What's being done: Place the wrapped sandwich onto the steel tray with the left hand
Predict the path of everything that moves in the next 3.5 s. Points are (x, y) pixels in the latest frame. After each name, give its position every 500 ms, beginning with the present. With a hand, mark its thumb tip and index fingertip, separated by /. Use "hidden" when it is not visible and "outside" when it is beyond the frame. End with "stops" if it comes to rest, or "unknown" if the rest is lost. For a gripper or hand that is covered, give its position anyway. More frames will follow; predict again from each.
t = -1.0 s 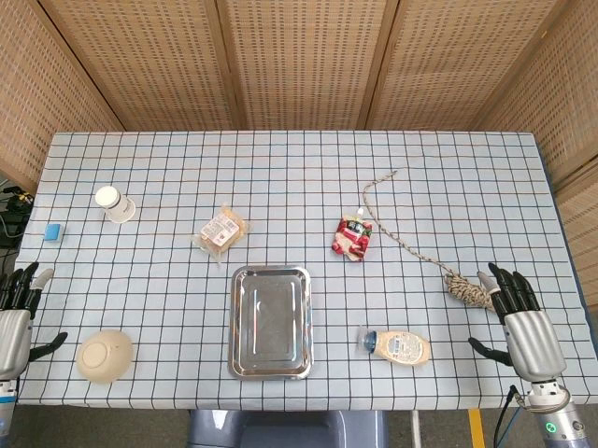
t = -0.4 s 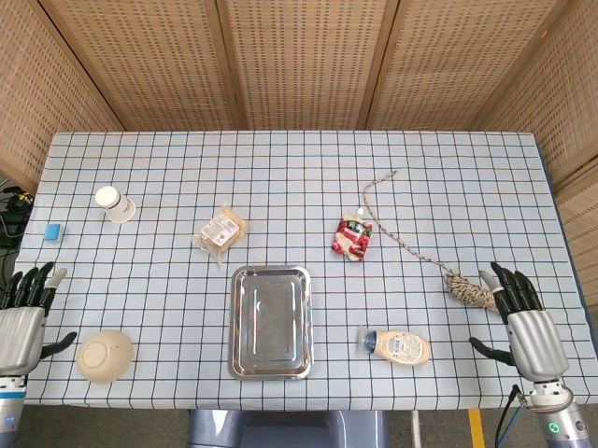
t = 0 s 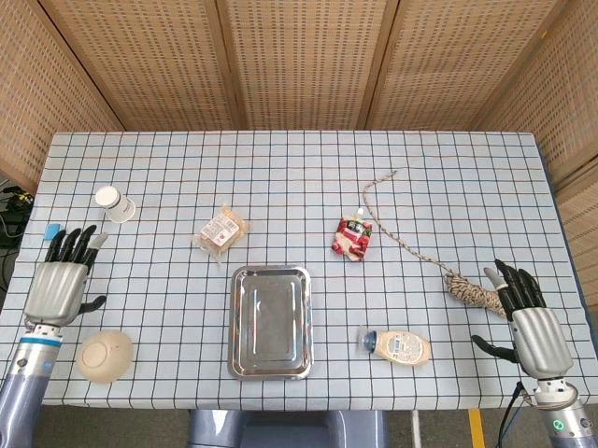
wrapped sandwich: (221, 232) (221, 232) (221, 232) (221, 232) (227, 242) (271, 288) (280, 314) (281, 319)
left hand: (105, 298)/(106, 235) (163, 261)/(181, 203) (189, 254)/(211, 203) (209, 251)/(227, 212) (221, 259)/(241, 223) (255, 301)/(284, 263) (261, 322)/(298, 273) (232, 302)/(261, 248)
right hand: (472, 337)/(485, 269) (479, 329)/(493, 262) (489, 321)/(507, 257) (493, 320)/(511, 256) (493, 321)/(511, 257) (491, 322)/(509, 258) stops

